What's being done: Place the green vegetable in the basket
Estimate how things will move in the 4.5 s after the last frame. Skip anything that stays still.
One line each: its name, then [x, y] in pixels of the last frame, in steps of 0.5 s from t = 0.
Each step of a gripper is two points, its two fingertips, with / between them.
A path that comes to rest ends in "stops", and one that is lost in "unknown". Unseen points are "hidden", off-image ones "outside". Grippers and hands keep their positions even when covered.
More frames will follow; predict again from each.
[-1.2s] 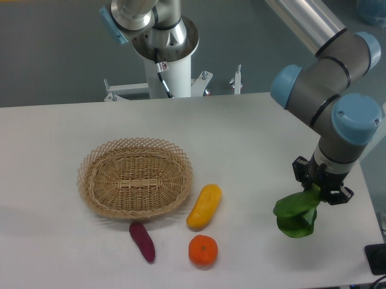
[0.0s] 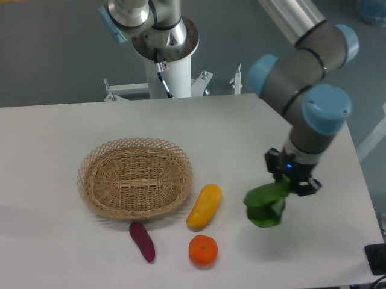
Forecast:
green bok choy: [269, 202] [216, 188] [174, 183] [156, 185] [145, 189] [141, 190] stops
gripper: [291, 192]/[278, 182] [236, 182]/[226, 172] [193, 178]/[185, 169] [169, 178]/[162, 168] [165, 186]/[147, 160] [204, 189]/[181, 165] [264, 200]/[235, 179] [307, 197]/[277, 173] [347, 191]/[318, 167] [347, 201]/[318, 175]

